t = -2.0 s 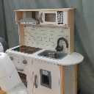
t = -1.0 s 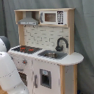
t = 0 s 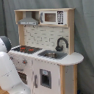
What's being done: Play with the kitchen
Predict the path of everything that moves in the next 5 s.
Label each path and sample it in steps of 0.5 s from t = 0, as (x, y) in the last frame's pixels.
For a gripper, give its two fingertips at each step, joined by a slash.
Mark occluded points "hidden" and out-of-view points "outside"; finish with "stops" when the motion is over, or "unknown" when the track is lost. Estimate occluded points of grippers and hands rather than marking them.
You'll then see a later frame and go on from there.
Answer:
robot gripper: (9, 56)/(11, 64) (10, 57)/(12, 63) (9, 55)/(12, 62) (7, 56)/(13, 62) (6, 55)/(12, 62) (6, 55)/(12, 62) (6, 55)/(11, 62) (8, 54)/(12, 62) (10, 55)/(13, 63) (10, 55)/(12, 62) (10, 56)/(12, 61)

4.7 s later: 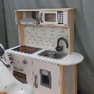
robot gripper: (10, 55)/(12, 62) (10, 56)/(12, 61) (10, 56)/(12, 60) (10, 57)/(12, 60) (10, 57)/(12, 59) (9, 57)/(12, 59) (9, 58)/(12, 59) (9, 58)/(13, 58) (9, 58)/(13, 58) (9, 58)/(13, 58) (8, 56)/(12, 58)

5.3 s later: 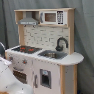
robot gripper: (3, 57)/(10, 58) (2, 57)/(9, 59) (2, 57)/(8, 60) (2, 56)/(8, 61) (3, 55)/(8, 62) (2, 56)/(8, 63) (2, 57)/(8, 63) (4, 58)/(9, 63) (6, 59)/(10, 64) (8, 59)/(12, 65) (10, 62)/(14, 64)

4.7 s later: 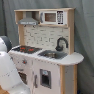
white oven door with window: (20, 79) (20, 79) (20, 79) (20, 79) (20, 79) (20, 79) (20, 79) (20, 79) (20, 79) (18, 80) (17, 80)
robot gripper: (9, 59)/(12, 65) (11, 63)/(15, 64) (13, 67)/(17, 63) (15, 70)/(19, 63) (17, 72)/(19, 64) (18, 74)/(20, 65) (20, 74)/(20, 66) (20, 73)/(20, 67) (19, 71)/(20, 69) (17, 72)/(18, 70) (16, 72)/(16, 71)

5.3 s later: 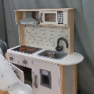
white oven door with window: (16, 80) (15, 81) (12, 82) (10, 82) (8, 82) (8, 82) (9, 82) (9, 82) (11, 82) (11, 82) hidden
robot gripper: (15, 73)/(15, 71) (13, 73)/(13, 71) (9, 74)/(9, 72) (7, 74)/(7, 72) (5, 74)/(5, 72) (5, 75)/(5, 72) (5, 77)/(5, 69) (5, 74)/(5, 66) (6, 67)/(5, 59) (7, 65)/(7, 57) (9, 62)/(9, 54)

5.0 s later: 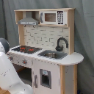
robot gripper: (9, 62)/(9, 54) (11, 62)/(11, 53) (12, 61)/(12, 53) (14, 60)/(14, 52) (16, 59)/(16, 51) (17, 58)/(17, 50) (19, 58)/(19, 50) (21, 58)/(21, 50) (22, 58)/(22, 50) (22, 58)/(22, 50) (23, 58)/(23, 50)

